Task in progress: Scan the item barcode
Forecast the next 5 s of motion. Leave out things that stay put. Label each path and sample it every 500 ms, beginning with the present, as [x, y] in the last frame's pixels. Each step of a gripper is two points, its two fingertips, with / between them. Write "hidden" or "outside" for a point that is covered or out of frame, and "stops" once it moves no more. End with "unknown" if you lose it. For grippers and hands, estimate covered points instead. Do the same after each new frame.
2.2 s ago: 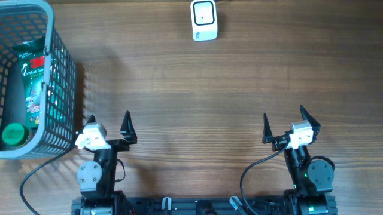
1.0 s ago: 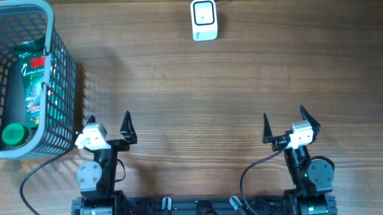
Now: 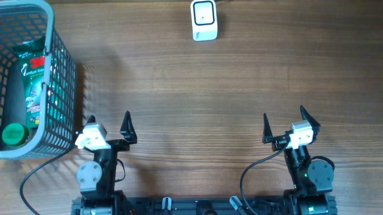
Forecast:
robot's left gripper: [96, 116]/[127, 113] [107, 118]/[136, 118] [108, 123]/[137, 123] [108, 123]/[137, 124] [108, 124]/[137, 124] [108, 124]/[137, 124] [115, 140]/[142, 138] [117, 145]/[143, 141] stops

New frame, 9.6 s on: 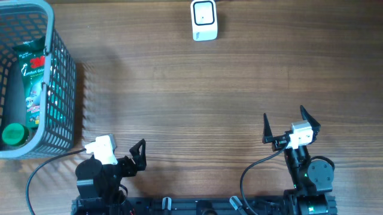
robot's left gripper: [117, 145]/[143, 142] [117, 145]/[143, 142] [117, 145]/[143, 142] [117, 145]/[143, 142] [114, 149]/[141, 144] [107, 144]/[135, 138] [106, 130]/[134, 126] [116, 125]/[142, 125] [122, 124]/[147, 128] [116, 118]/[144, 123] [97, 94]/[129, 90]

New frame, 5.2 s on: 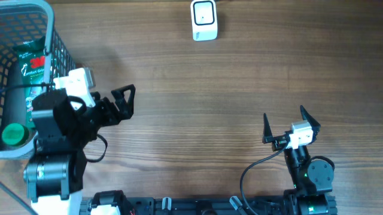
robot's left gripper: [102, 92]/[132, 87] [94, 86]/[125, 76] [89, 82]/[120, 72] [88, 82]/[119, 72] [78, 80]/[111, 68] [33, 82]/[60, 53] [2, 111]/[2, 74] [16, 124]/[12, 90] outside/[11, 85] outside/[13, 103] outside/[11, 118]

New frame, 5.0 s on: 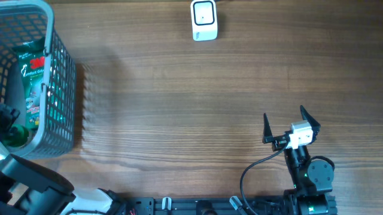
green-lidded jar: [17, 135] [18, 136] [18, 136] [18, 136] [18, 127] [15, 92] hidden hidden hidden [195, 76] [195, 76]
robot's left gripper: outside/[11, 118] [3, 149]/[22, 121] [11, 147]/[28, 120] [12, 147]/[28, 120] [22, 145]/[32, 128] [9, 108]/[22, 92] [28, 48]/[45, 34] [139, 43]/[158, 39] [175, 78]/[191, 77] [187, 79]/[209, 79] [179, 62]/[209, 65]

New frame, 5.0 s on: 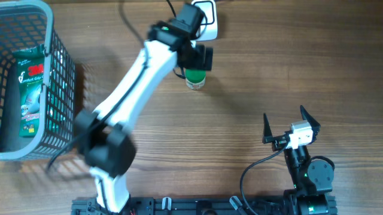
green 3M glove packet: [35, 90] hidden [35, 90] [35, 90] [35, 90] [31, 88] [28, 85] [23, 79] [16, 70] [30, 62] [100, 44]
robot's left gripper: [179, 62]/[209, 65] [64, 33]/[104, 19] outside [17, 97]/[41, 75] [32, 104]/[57, 88] [37, 104]/[63, 90] [47, 99]/[47, 99] [25, 84]/[30, 81] [20, 75]/[20, 75] [19, 32]/[19, 32] [105, 35]/[105, 35]

